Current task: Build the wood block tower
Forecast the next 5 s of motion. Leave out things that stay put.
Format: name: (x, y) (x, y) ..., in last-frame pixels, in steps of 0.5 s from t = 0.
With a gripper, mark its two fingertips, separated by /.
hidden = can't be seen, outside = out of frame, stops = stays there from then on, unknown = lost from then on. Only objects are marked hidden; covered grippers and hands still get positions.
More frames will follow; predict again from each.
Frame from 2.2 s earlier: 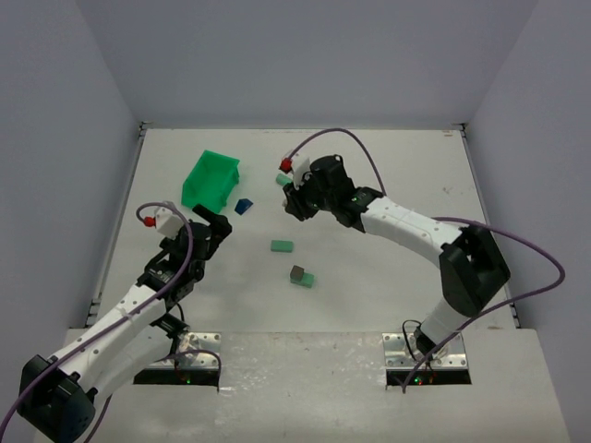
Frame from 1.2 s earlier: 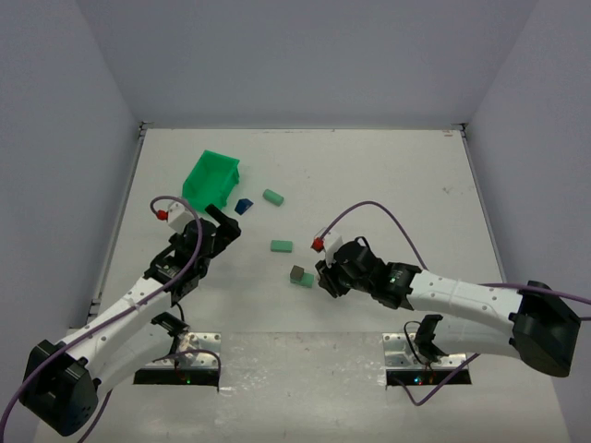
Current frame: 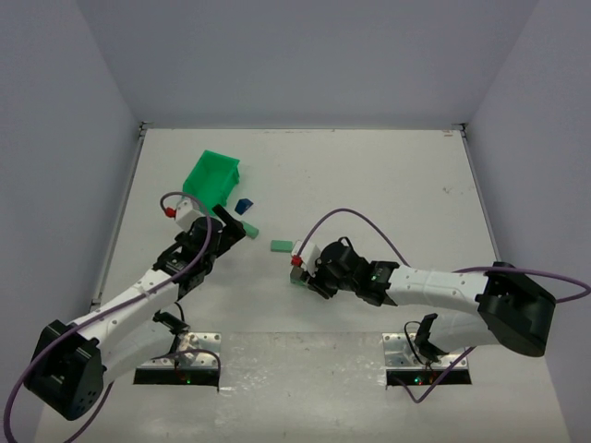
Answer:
green cylinder block: (248, 229) (236, 246) (229, 256) stops
robot's left gripper: (215, 241)/(240, 225) (220, 251)/(244, 233) (219, 255)/(242, 235) (218, 258)/(241, 239) stops
robot's right gripper: (309, 286)/(313, 279) (309, 283)/(312, 276) (311, 283)/(315, 276) (312, 289)/(315, 281) (309, 287)/(313, 279) (307, 286)/(310, 278) (307, 284)/(311, 275) (307, 285)/(311, 275) (307, 283)/(311, 274) (306, 284)/(310, 274) (302, 292)/(316, 265)

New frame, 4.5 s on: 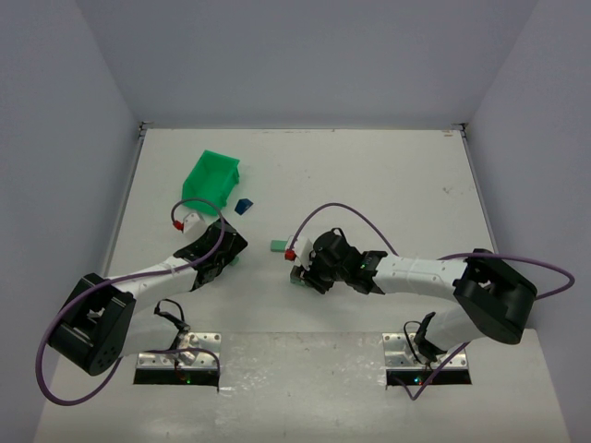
robot's left gripper: (216, 260)/(240, 241) (216, 260)/(240, 241) (217, 260)/(241, 241) (217, 259)/(241, 242) (217, 259)/(241, 242) (217, 259)/(241, 242) (218, 257)/(242, 239) (214, 250)/(236, 230) (199, 254)/(219, 231) stops
robot's right gripper: (306, 284)/(310, 274) (303, 291)/(317, 264) (316, 284)/(335, 259) (322, 278)/(344, 256) (318, 276)/(340, 255) (316, 275)/(339, 254) (324, 267)/(349, 248) (294, 244)/(316, 220) (271, 257)/(283, 230) (283, 253)/(292, 236) (279, 248)/(282, 242)

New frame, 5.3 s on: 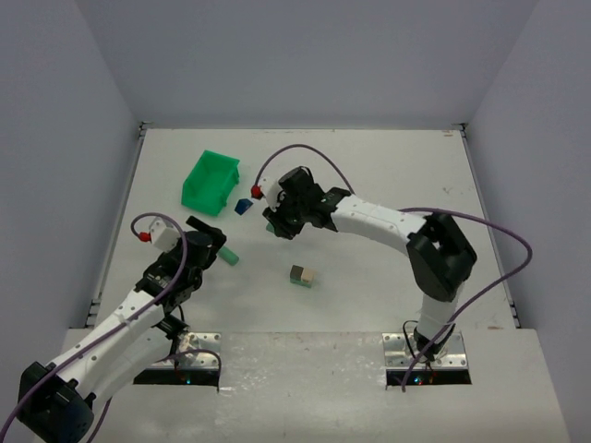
flat green rectangular block: (277, 229) (311, 262) (306, 271) stops
robot's right gripper: (277, 232)/(281, 227) (311, 262)/(316, 256) (310, 277)/(315, 271) (303, 275)/(307, 269) stops

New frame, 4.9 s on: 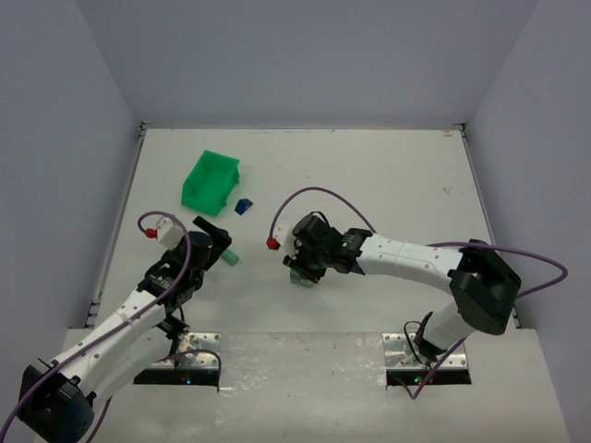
green cylinder block: (229, 256) (229, 256) (229, 256) (229, 256) (229, 256) (229, 256) hidden hidden (296, 253) (300, 273) (303, 269)
robot's left gripper: (203, 254)/(225, 233) (203, 254)/(225, 233) (203, 253)/(225, 233) (203, 253)/(225, 232) (206, 257)/(229, 237) (213, 269)/(232, 253) (227, 264)/(235, 258) (244, 251)/(251, 249) (294, 265)/(296, 272) (297, 275)/(297, 283) (298, 268)/(299, 282)
robot's right gripper: (302, 275)/(305, 268) (302, 275)/(305, 268) (301, 277)/(305, 268) (301, 280)/(307, 266) (294, 277)/(310, 249) (317, 259)/(345, 241) (333, 262)/(363, 248) (328, 268)/(357, 254) (318, 273)/(340, 255) (298, 278)/(312, 263) (300, 272)/(304, 266)

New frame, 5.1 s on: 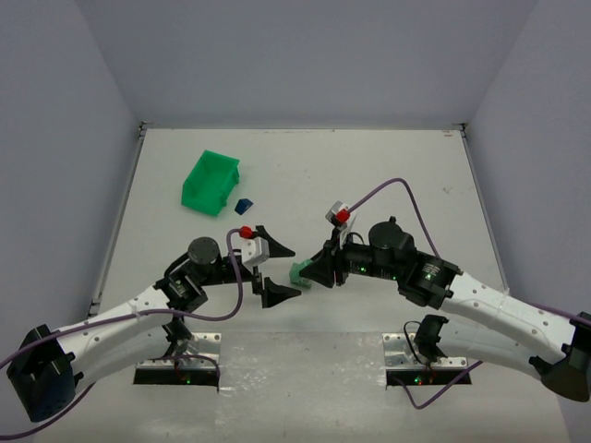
green cylinder block: (304, 269) (314, 258) (311, 260) (303, 264) stops
robot's left gripper: (296, 256)/(300, 291) (272, 224)/(295, 241) (228, 222)/(256, 212) (224, 225)/(251, 214) (225, 227)/(252, 215) (225, 227)/(253, 216) stops
robot's right gripper: (301, 270)/(305, 265) (320, 254)/(327, 249) (304, 263)/(310, 257) (296, 266)/(301, 259) (296, 268)/(301, 262) (297, 268)/(302, 261) (297, 268)/(302, 261) (297, 269)/(302, 262) (294, 272)/(305, 259) (296, 275)/(311, 258) (300, 274)/(314, 256)

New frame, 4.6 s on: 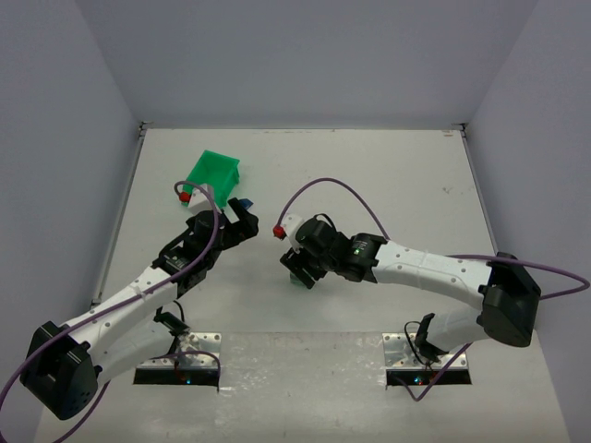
robot's left gripper: (227, 228)/(255, 219) (228, 228)/(255, 219) (228, 228)/(255, 219) (228, 229)/(256, 220) (236, 202)/(266, 202) (240, 190)/(263, 201) (241, 202)/(255, 210) (243, 204)/(249, 207) (256, 183)/(261, 187) (317, 192)/(316, 201) (303, 244)/(300, 252)
robot's right gripper: (298, 275)/(312, 257) (300, 273)/(315, 256) (300, 271)/(315, 254) (297, 276)/(313, 256) (309, 283)/(328, 254) (318, 279)/(339, 251) (319, 276)/(341, 250) (318, 276)/(341, 250) (331, 258)/(361, 240) (369, 245)/(405, 244) (377, 248)/(413, 250)

